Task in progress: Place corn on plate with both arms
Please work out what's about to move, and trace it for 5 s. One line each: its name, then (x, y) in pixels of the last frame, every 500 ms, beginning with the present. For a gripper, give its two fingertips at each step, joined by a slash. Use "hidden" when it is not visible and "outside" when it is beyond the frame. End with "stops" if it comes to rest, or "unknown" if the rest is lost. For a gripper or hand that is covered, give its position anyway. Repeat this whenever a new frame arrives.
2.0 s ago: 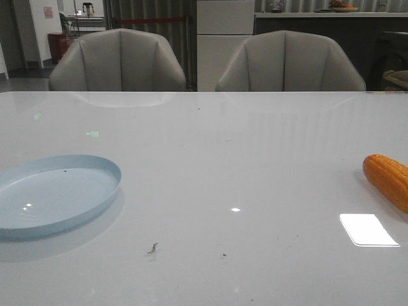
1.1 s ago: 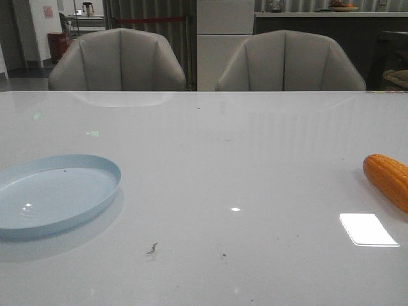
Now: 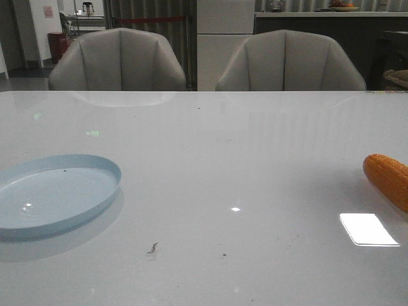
light blue plate: (46, 196) (46, 196) (46, 196) (54, 185) (100, 130) (170, 110) (217, 184) (217, 192) stops
robot's left gripper: outside outside/(15, 162) outside/(7, 197) outside (40, 109)/(48, 108) (119, 105)/(126, 102) (156, 170)/(167, 168) (148, 135)/(174, 131) (52, 28)/(80, 27) outside outside
robot's right gripper: outside outside outside outside outside outside outside outside outside (383, 107)/outside (379, 169)/outside

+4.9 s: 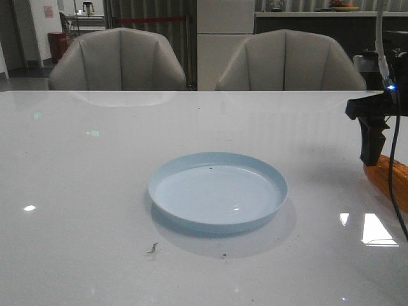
orange corn cob: (398, 185) (402, 185) (364, 129) (244, 136) (233, 182) stops
robot's right gripper: (379, 165)/outside (385, 186)/outside (331, 125)/(360, 121) (215, 138)/(241, 129) (200, 188)/(231, 175) (188, 82)/(224, 79) outside outside outside stops

